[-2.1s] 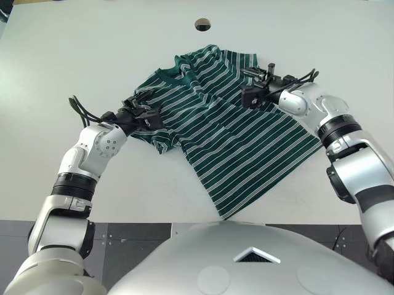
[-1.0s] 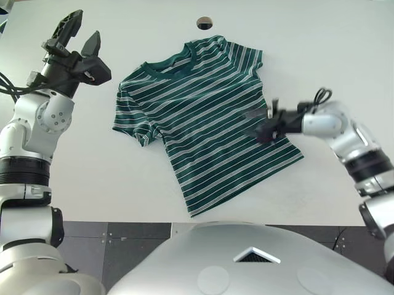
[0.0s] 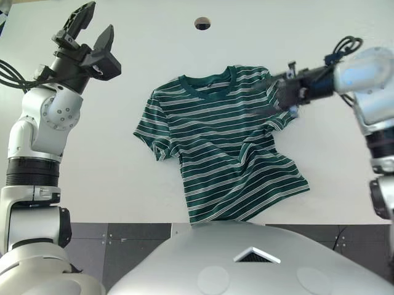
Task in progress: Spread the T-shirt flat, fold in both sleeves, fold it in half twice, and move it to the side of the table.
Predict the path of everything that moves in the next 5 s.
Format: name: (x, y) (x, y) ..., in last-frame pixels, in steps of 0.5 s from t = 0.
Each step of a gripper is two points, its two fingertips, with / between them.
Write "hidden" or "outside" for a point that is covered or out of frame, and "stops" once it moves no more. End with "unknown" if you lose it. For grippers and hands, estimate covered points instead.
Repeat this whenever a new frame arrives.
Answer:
green striped T-shirt: (222, 141) (234, 134) (242, 126) (242, 126) (242, 126) (242, 126) (241, 126) (230, 123) (221, 121) stops
left gripper: (95, 2)/(112, 25) (96, 2)/(113, 25) (96, 7)/(115, 29) (158, 107)/(144, 103) (164, 107)/(156, 105) (158, 103)/(154, 102) (151, 104)/(149, 102) (136, 87)/(132, 86) (130, 76)/(124, 75) (142, 80)/(132, 80) (141, 97)/(132, 97)
right gripper: (249, 88)/(252, 112) (257, 63)/(258, 67) (271, 38)/(265, 54) outside (286, 0)/(311, 0) (285, 0)/(309, 0) (282, 0)/(306, 0) stops

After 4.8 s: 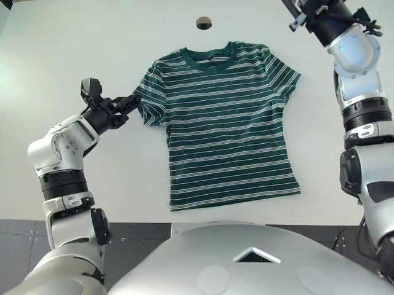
green striped T-shirt: (221, 121) (221, 121) (221, 121) (221, 121) (221, 121) (224, 122) (228, 122) stops
left gripper: (141, 96)/(132, 96) (142, 97)/(132, 98) (143, 94)/(137, 94) (142, 95)/(138, 94) (139, 91)/(136, 90) (156, 81)/(153, 80) (180, 73)/(177, 72) (194, 69)/(190, 68) (169, 34)/(154, 33) (114, 0)/(85, 0) (92, 0)/(63, 0)
right gripper: (281, 0)/(303, 0) (281, 0)/(303, 0) (282, 0)/(304, 0) (282, 0)/(304, 0) (282, 0)/(304, 0) (281, 0)/(304, 0) (280, 0)/(303, 0) (280, 0)/(305, 0) (286, 42)/(305, 37) (290, 80)/(302, 75) (288, 77)/(296, 75)

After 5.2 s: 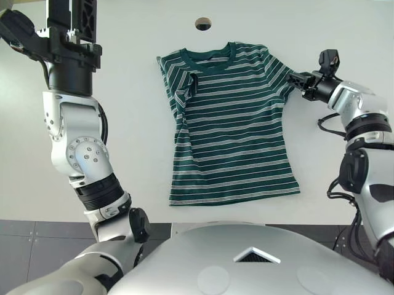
green striped T-shirt: (229, 122) (229, 122) (228, 123) (226, 126) (226, 127) (226, 127) (226, 127) (225, 127) (225, 128) (224, 128) (216, 149)
left gripper: (88, 0)/(60, 0) (89, 0)/(62, 0) (78, 0)/(54, 0) (87, 0)/(64, 0) (100, 25)/(87, 30) (132, 86)/(137, 104) (155, 127)/(164, 148) (174, 155)/(176, 172) (192, 183)/(188, 196) (193, 191)/(191, 194) (172, 223)/(171, 227)
right gripper: (286, 76)/(294, 75) (289, 79)/(292, 77) (276, 74)/(279, 72) (254, 74)/(258, 71) (260, 87)/(262, 91) (300, 115)/(295, 134) (309, 137)/(304, 160) (297, 157)/(296, 174) (284, 176)/(289, 189) (281, 181)/(284, 184) (285, 195)/(286, 202)

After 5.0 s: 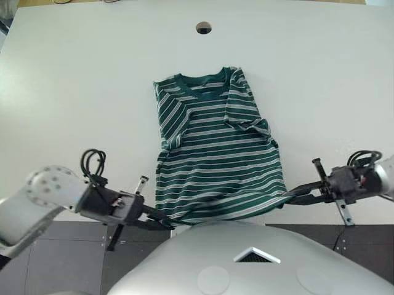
green striped T-shirt: (216, 149) (212, 130) (210, 114) (209, 109) (209, 110) (210, 120) (211, 136) stops
left gripper: (172, 223)/(171, 227) (164, 139)/(164, 145) (145, 79)/(149, 85) (142, 68)/(150, 77) (193, 100)/(194, 116) (197, 105)/(191, 118) (201, 88)/(193, 83) (152, 144)/(150, 161) (166, 147)/(162, 167) (177, 154)/(170, 173) (180, 169)/(176, 175)
right gripper: (285, 195)/(286, 202) (270, 127)/(269, 132) (267, 73)/(263, 80) (265, 49)/(258, 61) (237, 53)/(236, 69) (225, 125)/(230, 136) (206, 165)/(215, 180) (276, 141)/(277, 164) (259, 152)/(263, 176) (242, 157)/(246, 179) (242, 163)/(246, 170)

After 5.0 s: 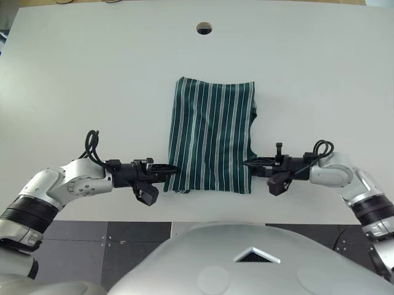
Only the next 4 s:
green striped T-shirt: (211, 136) (211, 149) (211, 162) (206, 151) (201, 140) (199, 137) (199, 138) (297, 115) (372, 105)
left gripper: (180, 169)/(176, 175) (185, 184)/(181, 191) (189, 199)/(186, 207) (173, 163)/(172, 172) (156, 138)/(154, 139) (145, 115)/(139, 109) (124, 74)/(115, 71) (133, 63)/(122, 63) outside
right gripper: (242, 163)/(246, 170) (248, 169)/(252, 176) (254, 176)/(259, 182) (247, 148)/(248, 157) (235, 123)/(238, 123) (219, 114)/(223, 111) (200, 114)/(198, 137) (301, 89)/(301, 112) outside

